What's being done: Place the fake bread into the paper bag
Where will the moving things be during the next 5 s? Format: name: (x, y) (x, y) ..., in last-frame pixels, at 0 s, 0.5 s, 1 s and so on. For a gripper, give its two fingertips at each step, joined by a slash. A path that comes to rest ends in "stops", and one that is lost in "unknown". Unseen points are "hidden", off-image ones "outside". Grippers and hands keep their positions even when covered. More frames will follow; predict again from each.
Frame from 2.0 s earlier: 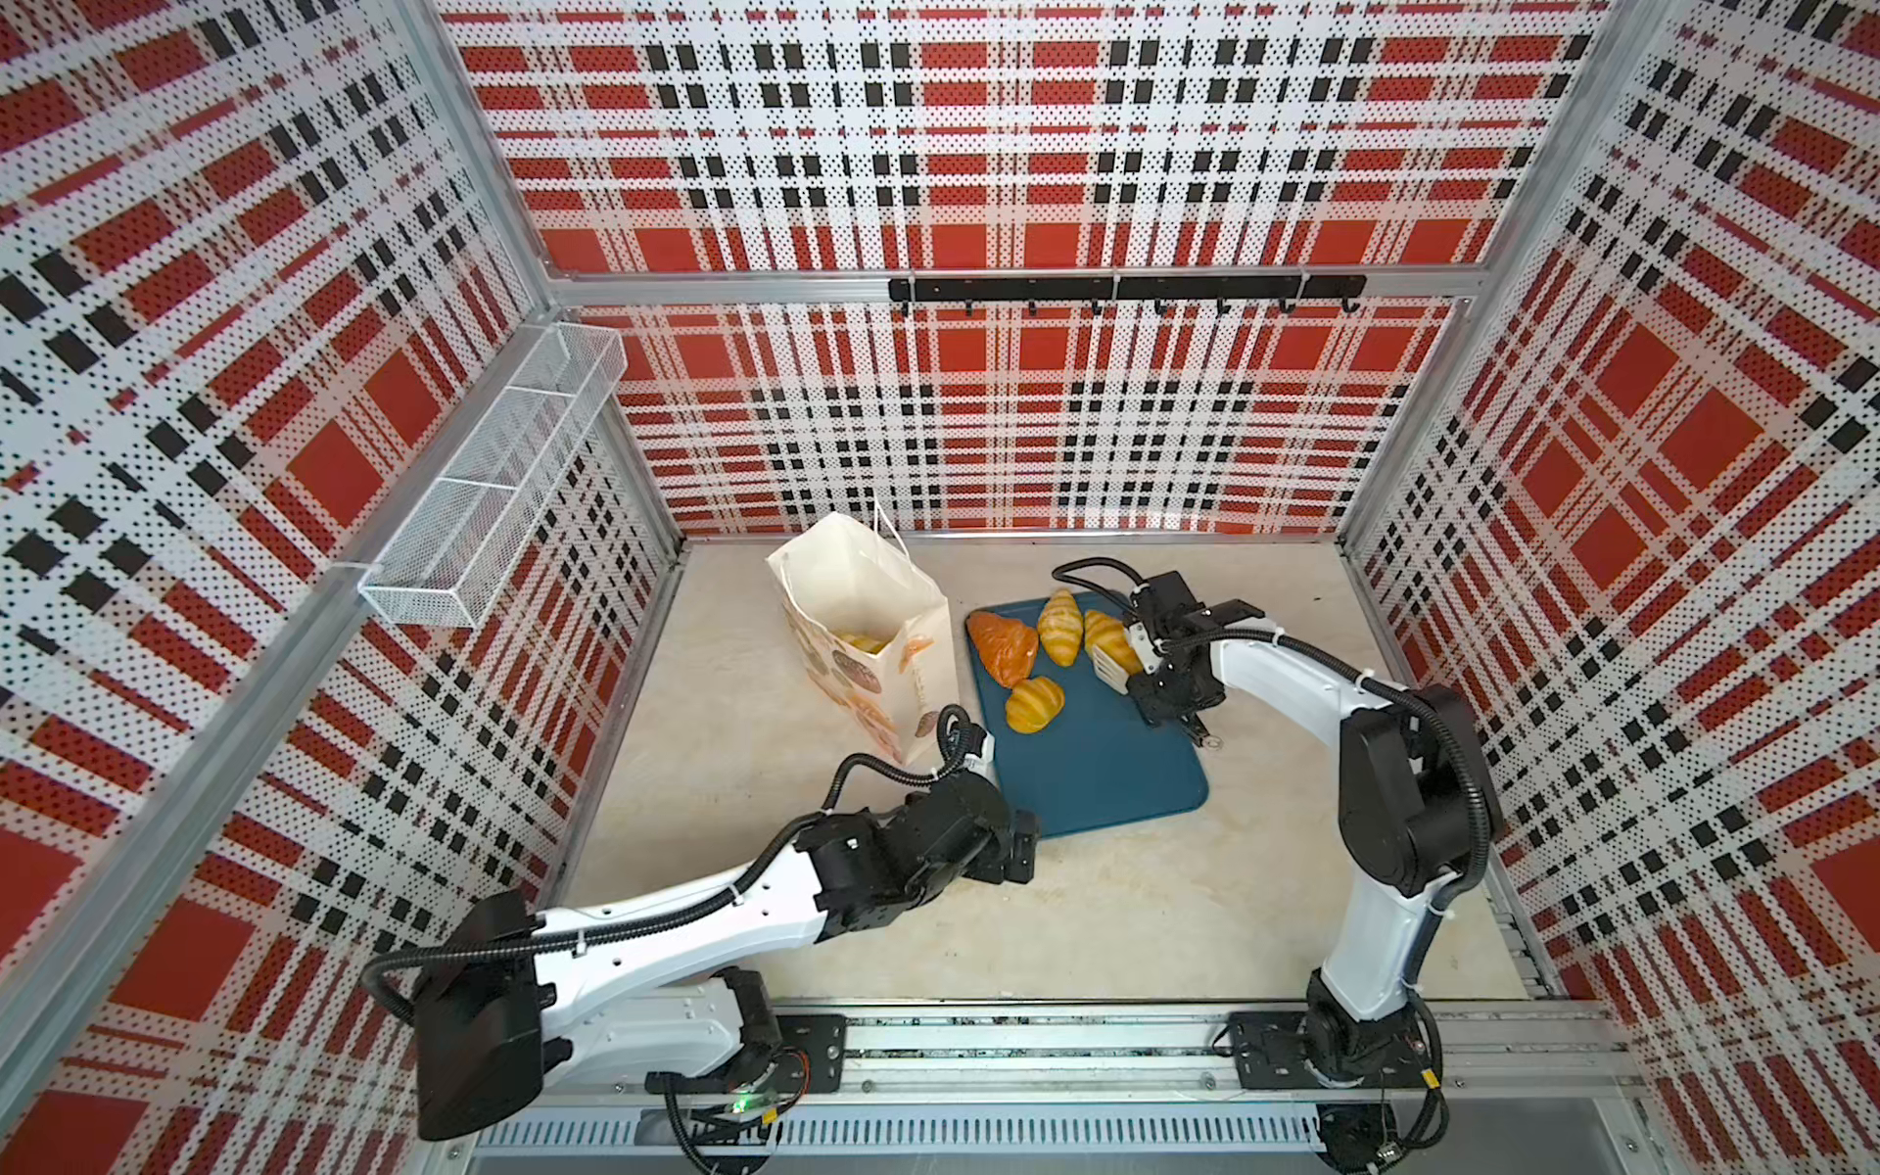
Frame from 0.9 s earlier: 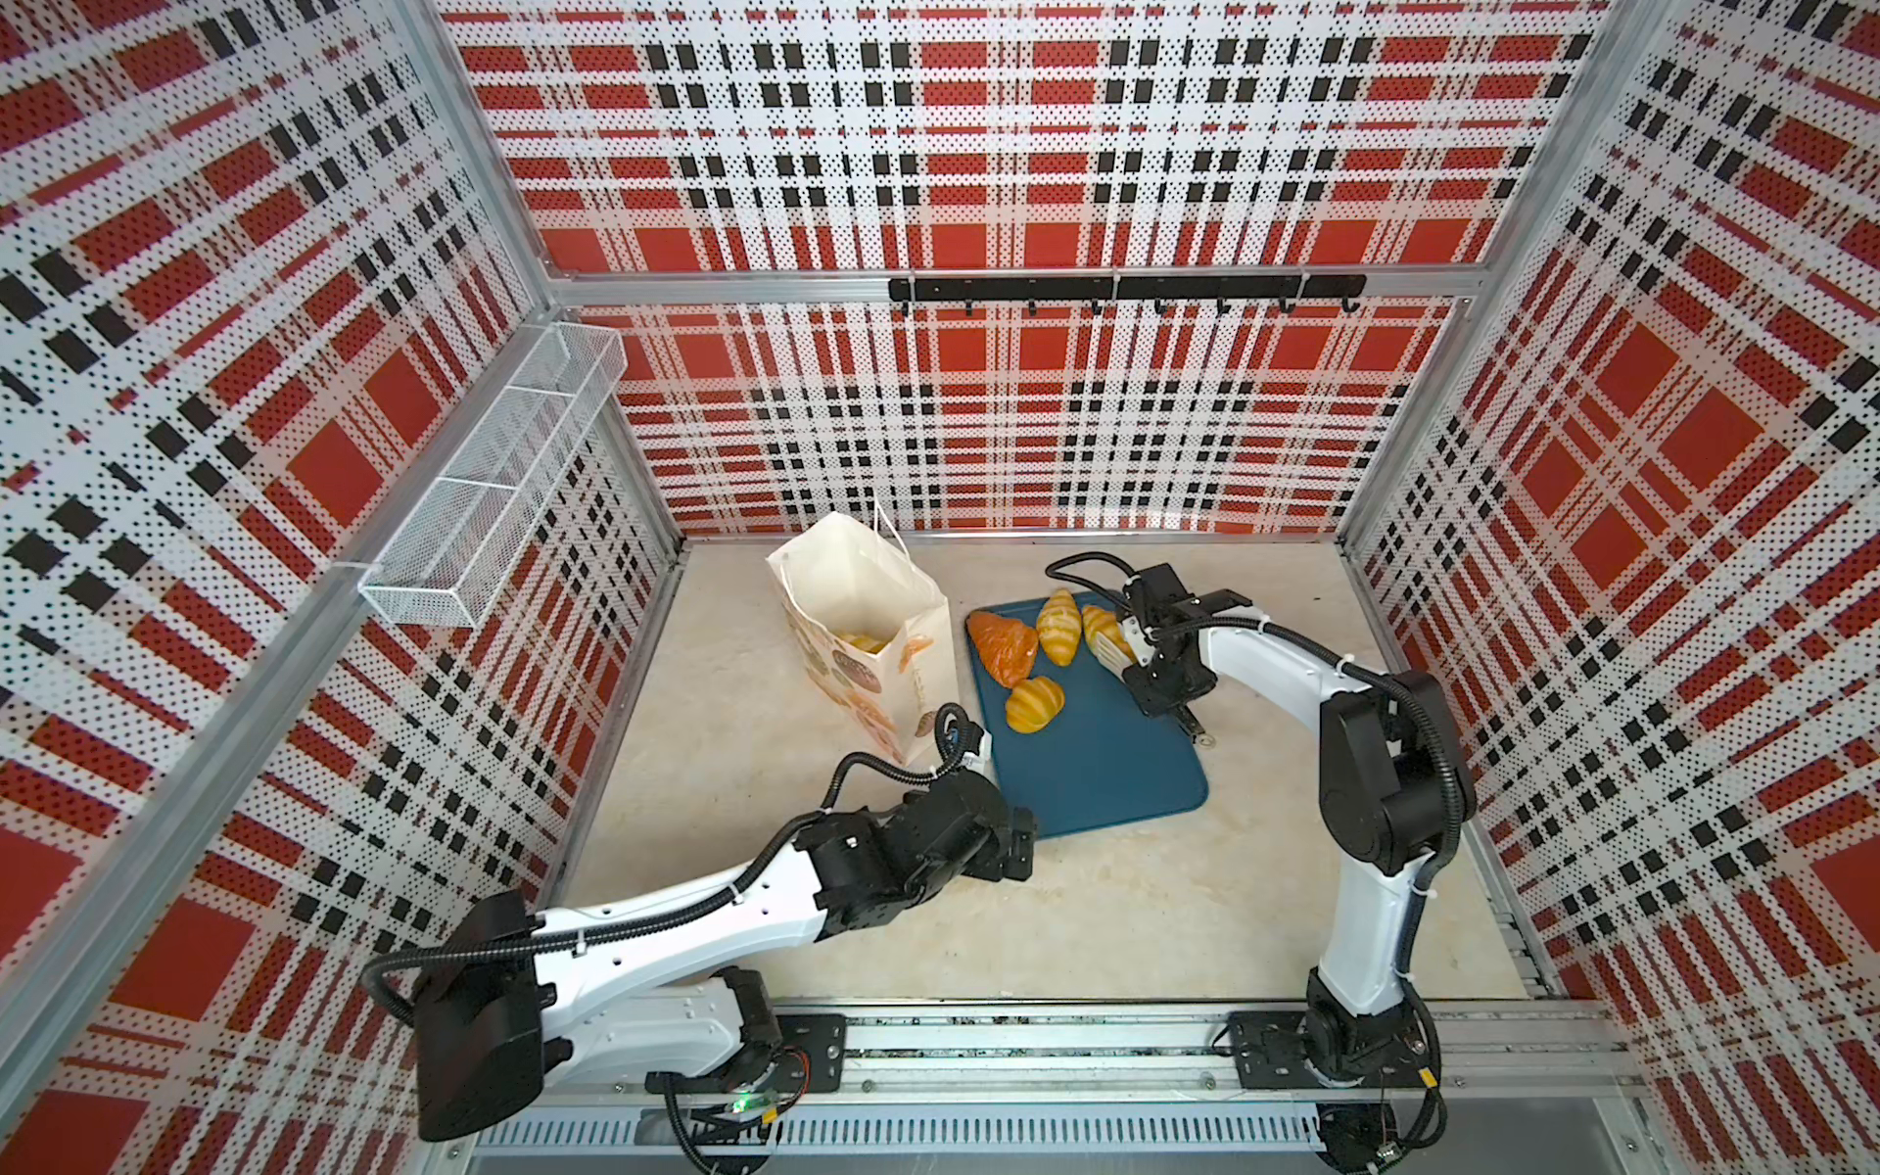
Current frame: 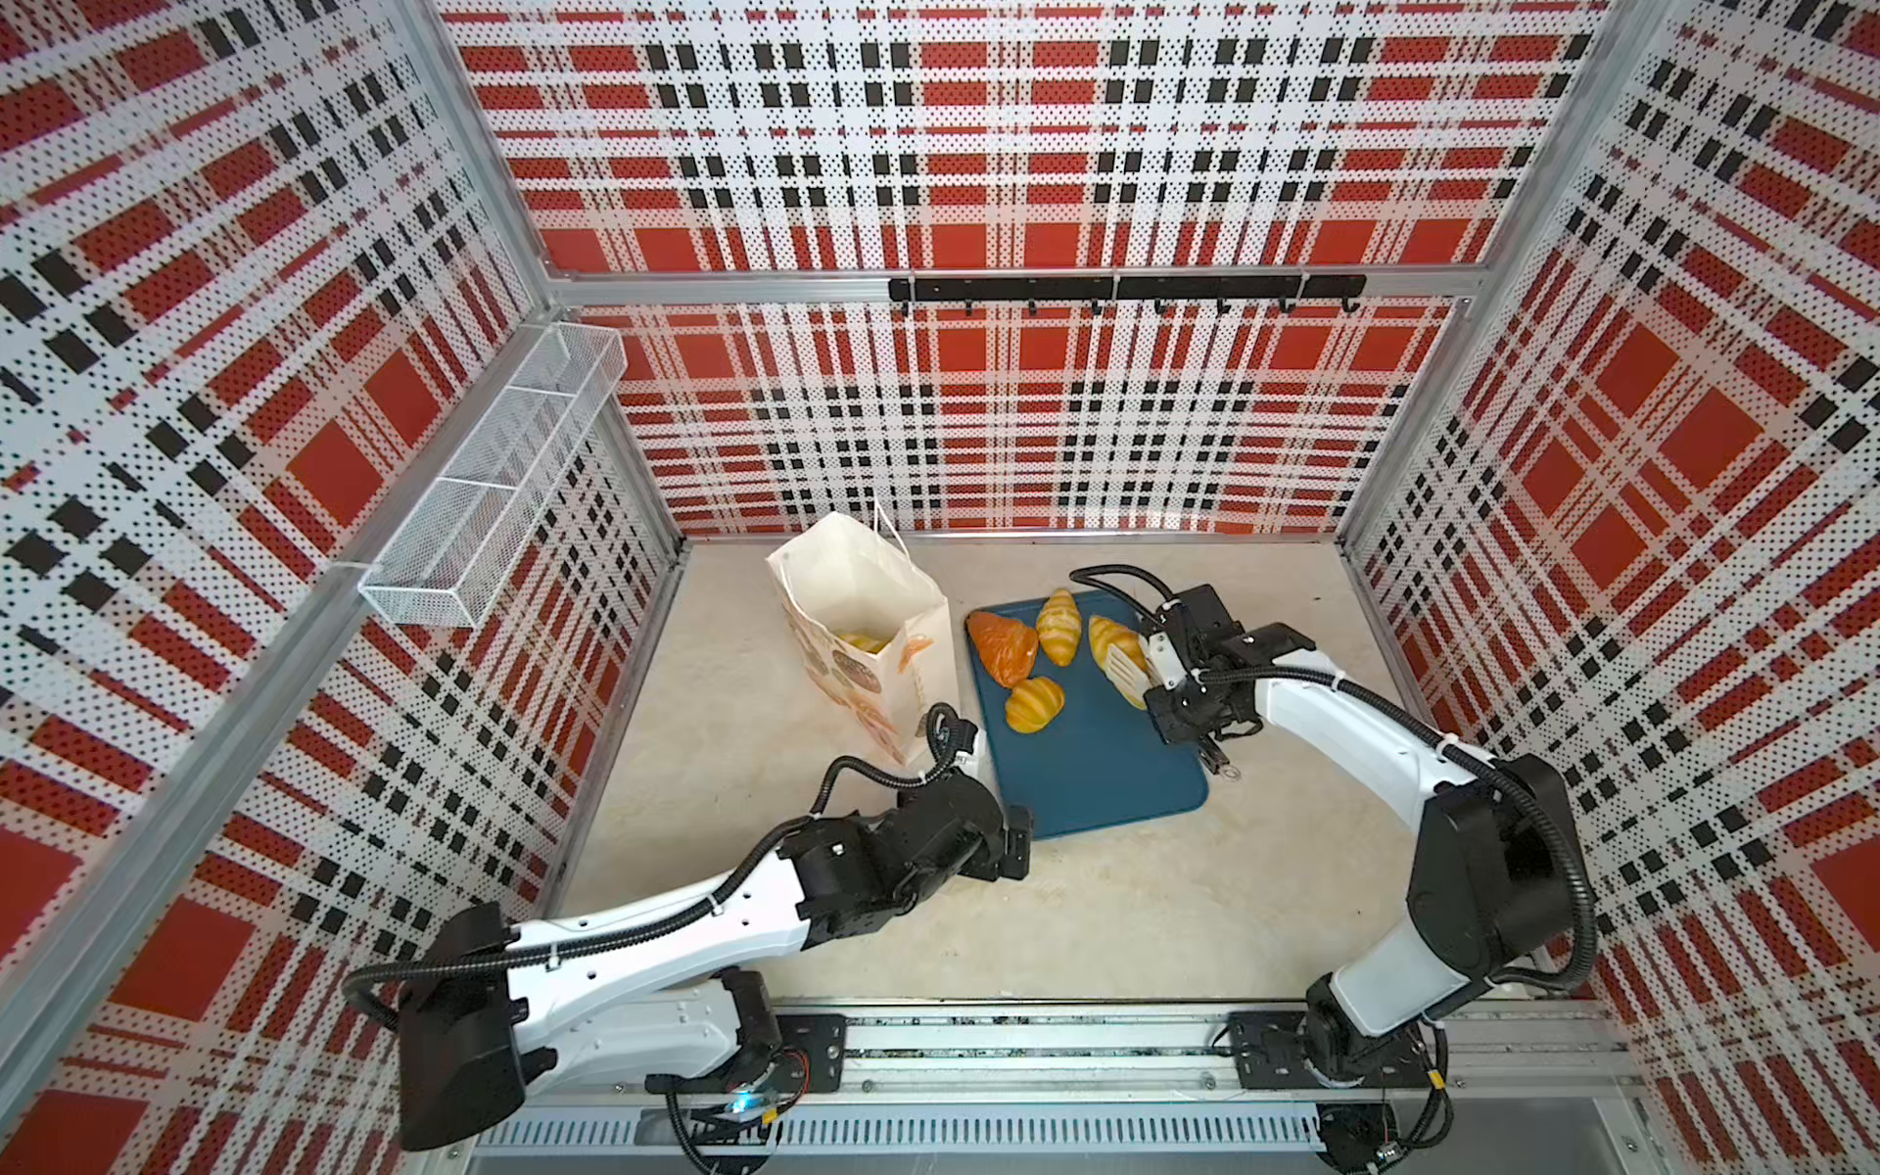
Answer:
long yellow croissant: (1116, 646) (1103, 642) (1087, 639) (1060, 628) (1021, 593) (963, 548) (891, 533) (857, 536) (852, 584) (851, 633) (849, 632)
white-tipped tongs: (1163, 708) (1154, 714) (1143, 719) (1123, 717) (1094, 692) (1045, 651) (982, 630) (947, 620) (940, 617) (966, 622) (1032, 652)
robot's left gripper: (956, 802)/(1032, 817) (951, 793)/(1027, 807) (929, 784)/(1008, 797) (900, 773)/(981, 786) (857, 748)/(940, 756) (832, 736)/(916, 742) (794, 731)/(877, 727) (782, 737)/(863, 730) (787, 746)/(868, 740) (790, 751)/(869, 744) (800, 759)/(878, 753)
robot's right gripper: (1159, 726)/(1180, 718) (1146, 734)/(1168, 726) (1130, 733)/(1152, 725) (1102, 731)/(1126, 722) (1072, 705)/(1096, 694) (1024, 662)/(1048, 649) (954, 647)/(978, 631) (918, 635)/(943, 618) (915, 639)/(951, 615) (938, 640)/(977, 613) (1010, 665)/(1054, 635)

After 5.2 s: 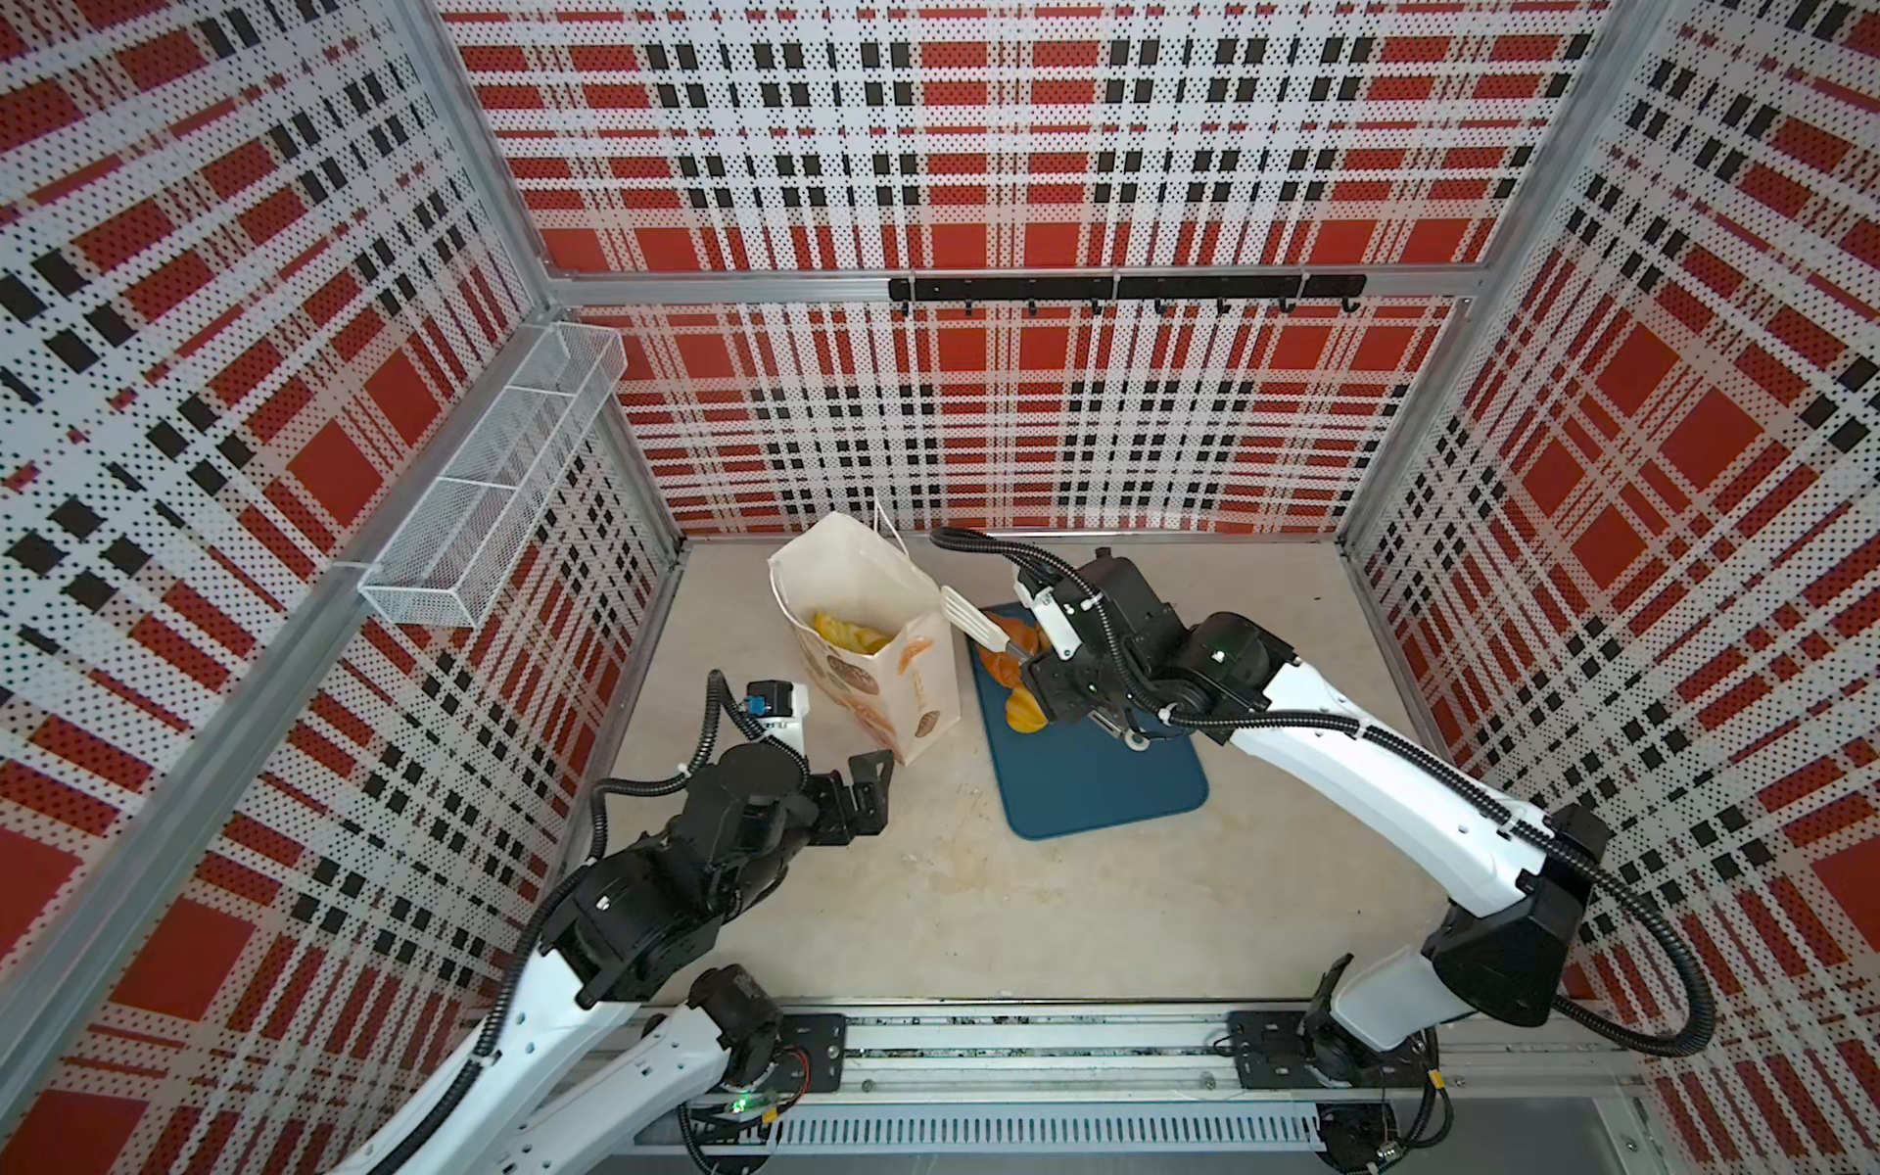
round yellow bread roll: (1034, 705) (1034, 705) (1034, 705) (1034, 705) (1034, 705) (1036, 704) (1043, 700) (1046, 702) (1048, 700) (1065, 699) (1087, 699)
white-tipped tongs: (1049, 664) (1081, 687) (1086, 717) (1087, 743) (1072, 755) (1078, 753) (1098, 747) (1084, 752) (1084, 749) (1107, 749) (1127, 752)
robot's left gripper: (811, 762)/(890, 759) (839, 764)/(919, 766) (857, 775)/(936, 778) (867, 782)/(945, 785) stops
robot's right gripper: (1028, 677)/(1072, 648) (1063, 698)/(1109, 674) (1082, 735)/(1128, 716) (1072, 762)/(1114, 746) (1065, 784)/(1107, 765) (1081, 774)/(1123, 756) (1103, 770)/(1147, 753) (1075, 774)/(1121, 756) (1076, 766)/(1116, 751) (1101, 772)/(1130, 757) (1122, 776)/(1160, 756)

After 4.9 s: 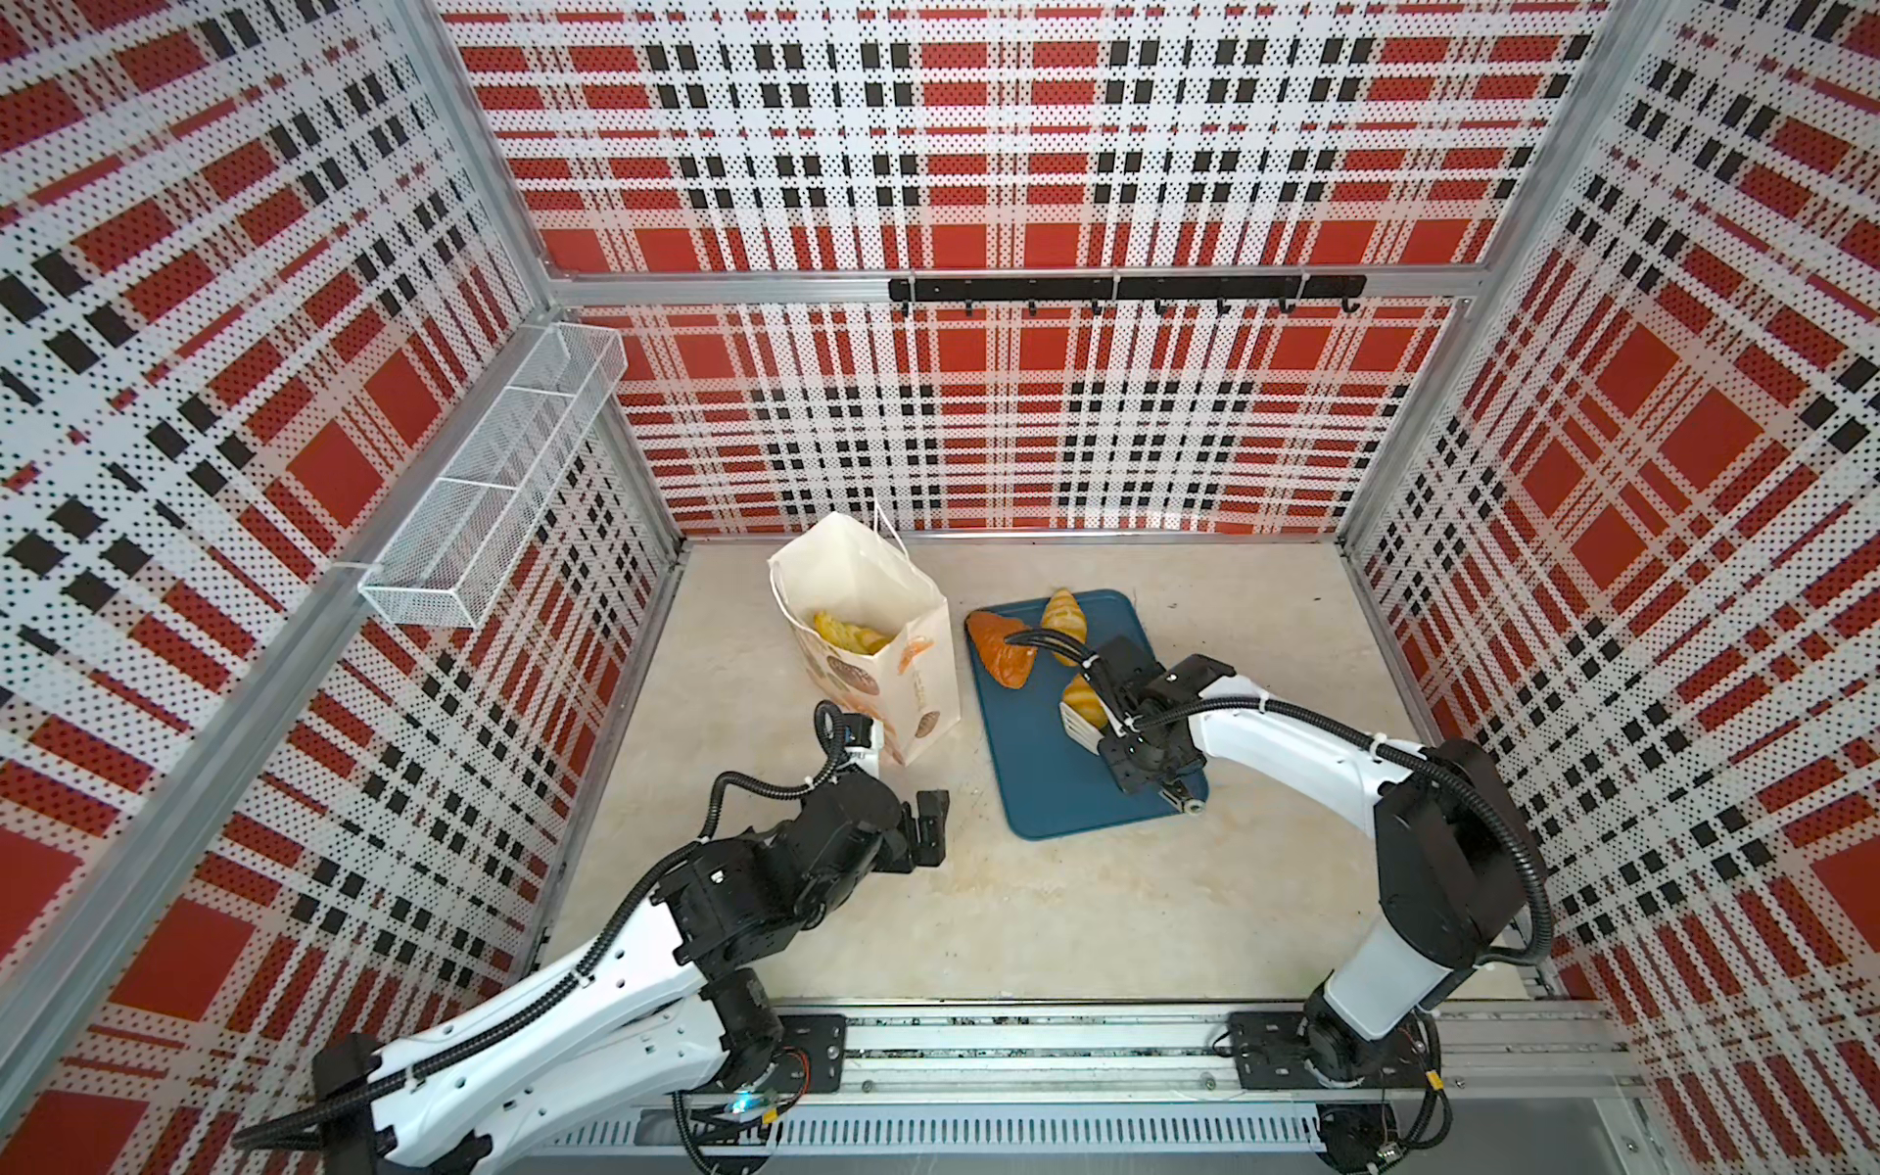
round yellow bread roll: (1087, 699) (1087, 699) (1087, 693) (1080, 689) (1062, 680) (1037, 668) (1003, 631) (973, 572) (898, 554) (865, 562) (873, 584)
white-tipped tongs: (1128, 752) (1122, 752) (1119, 743) (1119, 741) (1109, 737) (1095, 732) (1072, 706) (1051, 661) (985, 637) (952, 632) (957, 632)
robot's left gripper: (867, 796)/(944, 798) (871, 795)/(949, 798) (869, 793)/(947, 795) (870, 793)/(947, 796) (879, 795)/(956, 801) (881, 782)/(959, 788) (870, 762)/(950, 769) (837, 743)/(919, 745) (808, 744)/(890, 740) (795, 751)/(877, 745) (801, 760)/(881, 754)
robot's right gripper: (1123, 774)/(1159, 756) (1119, 775)/(1159, 758) (1116, 765)/(1144, 753) (1117, 757)/(1139, 749) (1109, 753)/(1132, 744) (1086, 754)/(1110, 743) (1055, 722)/(1080, 710) (1031, 677)/(1056, 663) (962, 653)/(987, 637) (934, 651)/(959, 631) (931, 654)/(968, 626)

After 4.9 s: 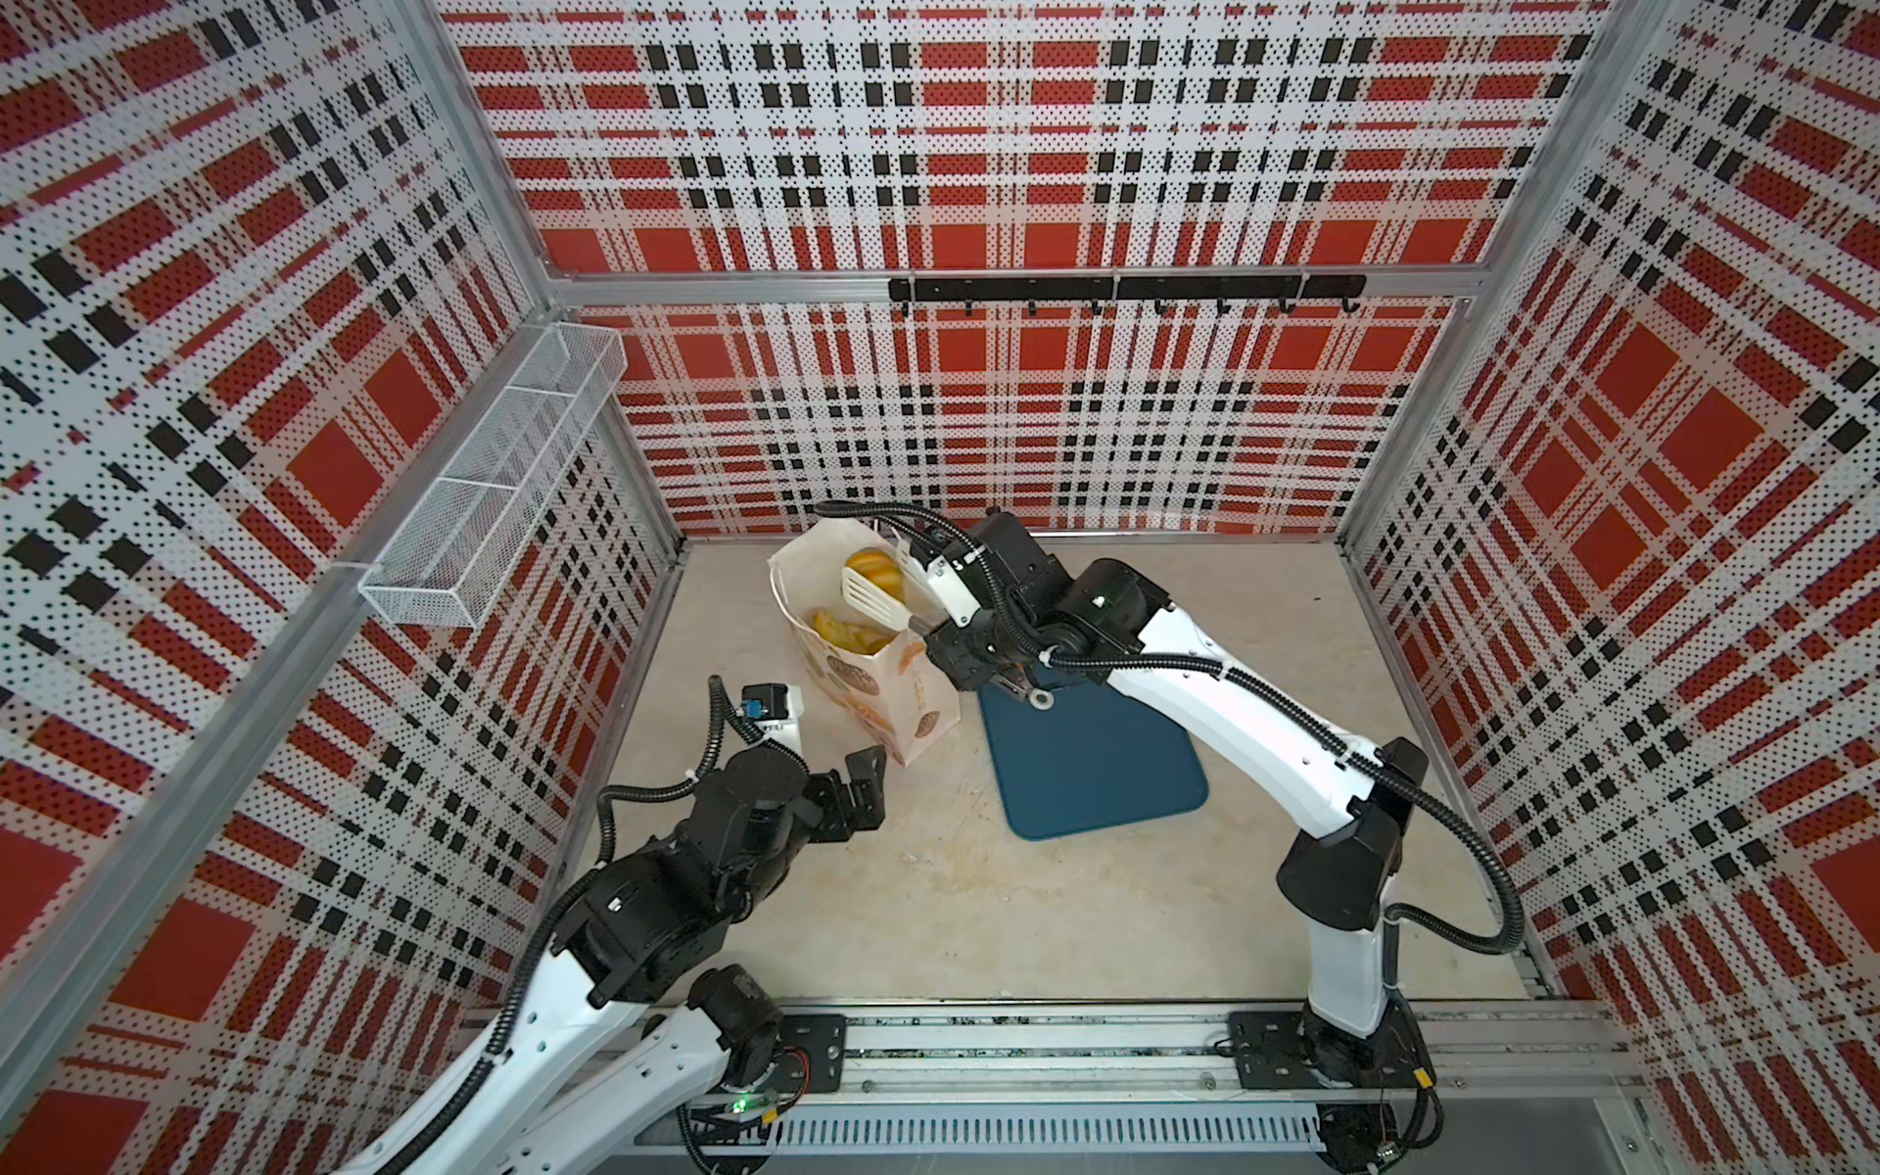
round yellow bread roll: (873, 576) (873, 616) (873, 637) stops
striped yellow croissant: hidden hidden hidden hidden (1063, 623) (1062, 626) (1061, 629) (1061, 629) (1072, 645) (1092, 674) (1096, 673)
white-tipped tongs: (952, 632) (977, 633) (1012, 648) (1068, 672) (1115, 688) (1119, 698) (1112, 696) (1108, 683) (1126, 704) (1146, 738) (1141, 733)
robot's left gripper: (800, 759)/(880, 753) (805, 763)/(885, 757) (830, 767)/(909, 766) (860, 771)/(940, 774) (879, 777)/(958, 781) (878, 782)/(956, 785) (876, 785)/(953, 787) (873, 786)/(951, 788) (874, 786)/(951, 788) (885, 789)/(962, 792) (891, 789)/(968, 792)
robot's right gripper: (932, 655)/(966, 628) (947, 660)/(985, 630) (994, 667)/(1038, 633) (1062, 687)/(1109, 661) (1106, 700)/(1153, 680) (1107, 718)/(1152, 700) (1100, 714)/(1142, 696) (1099, 703)/(1136, 687) (1110, 706)/(1129, 698) (1148, 763)/(1175, 749) (1135, 753)/(1171, 737)

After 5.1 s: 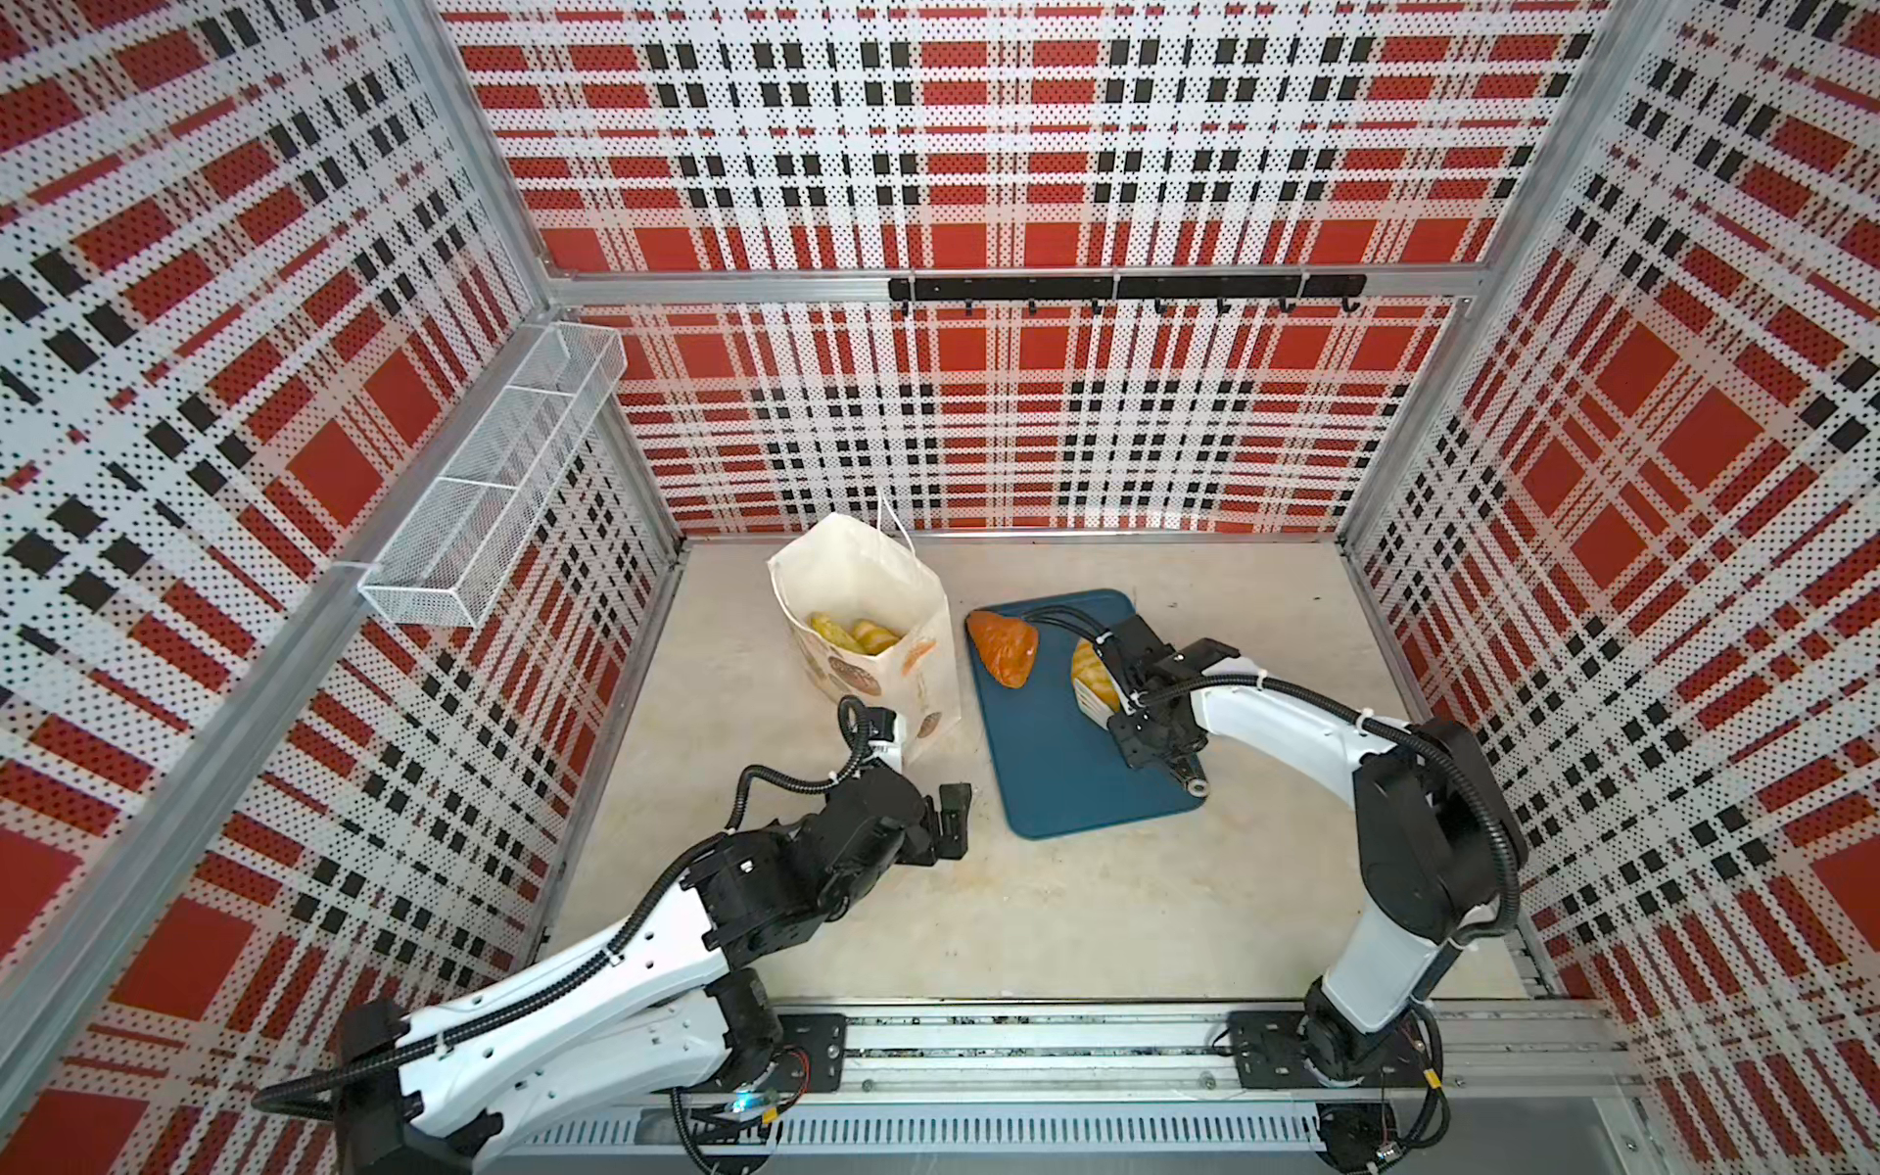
striped yellow croissant: (1096, 673) (1097, 668) (1099, 664) (1093, 658) (1078, 650) (1046, 623) (1002, 578) (934, 549) (873, 543) (869, 604) (875, 628)
white-tipped tongs: (1140, 731) (1138, 723) (1137, 714) (1136, 713) (1126, 712) (1101, 693) (1067, 659) (1010, 636) (956, 625) stops
robot's left gripper: (890, 788)/(967, 792) (883, 786)/(960, 788) (883, 786)/(960, 789) (884, 787)/(961, 790) (869, 780)/(947, 782) (822, 765)/(904, 765) (800, 749)/(884, 749) (788, 748)/(873, 746) (787, 759)/(870, 755) stops
robot's right gripper: (1132, 750)/(1168, 734) (1124, 736)/(1152, 723) (1129, 730)/(1153, 719) (1131, 724)/(1156, 714) (1117, 726)/(1143, 717) (1084, 711)/(1110, 700) (1047, 674)/(1074, 662) (989, 653)/(1016, 637) (932, 646)/(958, 628) (913, 636)/(950, 610) (927, 642)/(967, 611)

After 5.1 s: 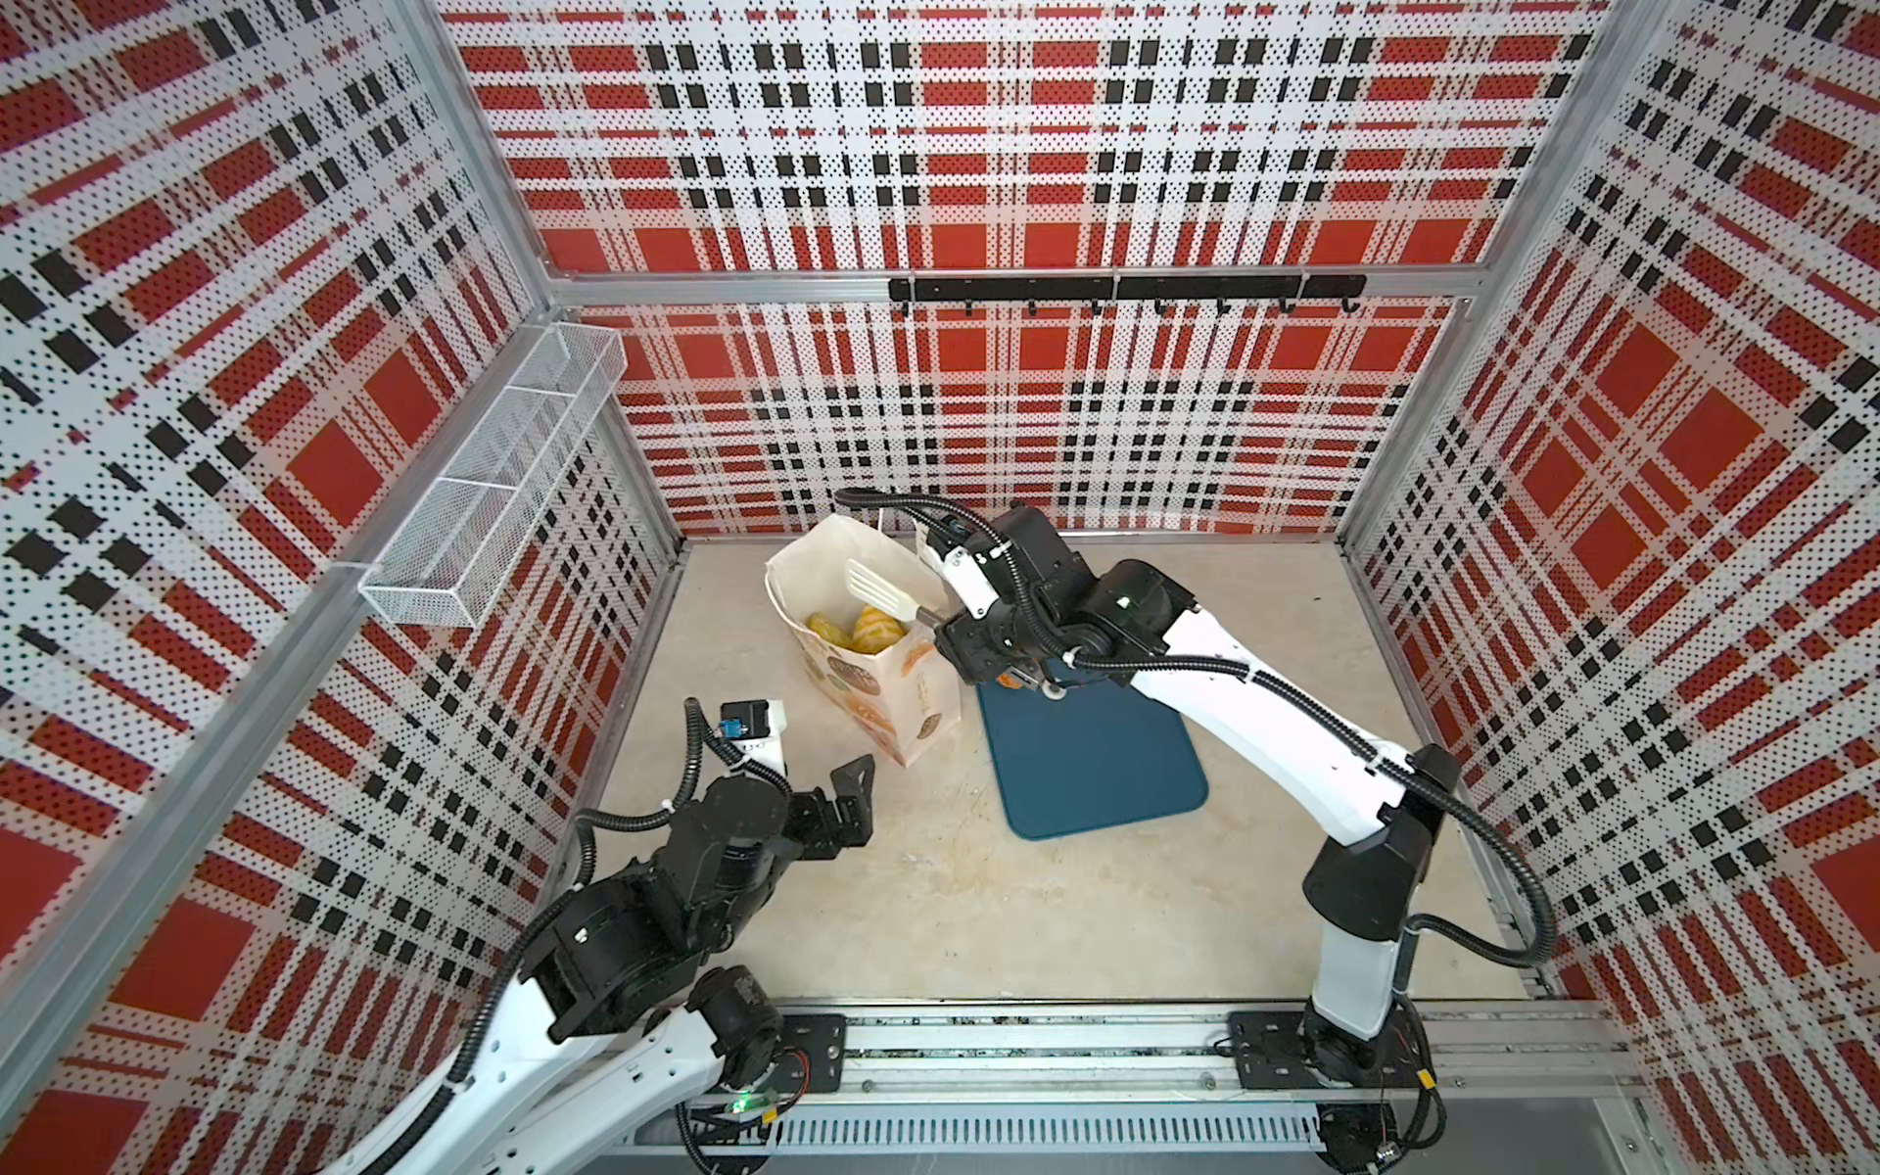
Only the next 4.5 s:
orange triangular pastry: (1002, 646) (1002, 646) (1002, 646) (1002, 646) (1002, 646) (1001, 646) (1001, 647) (1029, 656) (1043, 670) (1046, 673)
white-tipped tongs: (955, 620) (1022, 645) (1073, 673) (1085, 698) (1070, 707) (1061, 700) (1066, 706) (1100, 724) (1116, 737) (1116, 734)
robot's left gripper: (788, 767)/(869, 762) (790, 772)/(871, 766) (811, 777)/(890, 772) (830, 782)/(907, 778) stops
robot's right gripper: (941, 645)/(983, 614) (1030, 640)/(1076, 610) (1071, 686)/(1118, 661) (1072, 719)/(1115, 698) (1060, 731)/(1099, 711) (1051, 721)/(1088, 704) (1061, 724)/(1081, 714) (1095, 743)/(1111, 734) (1112, 765)/(1144, 746) (1095, 748)/(1130, 730)

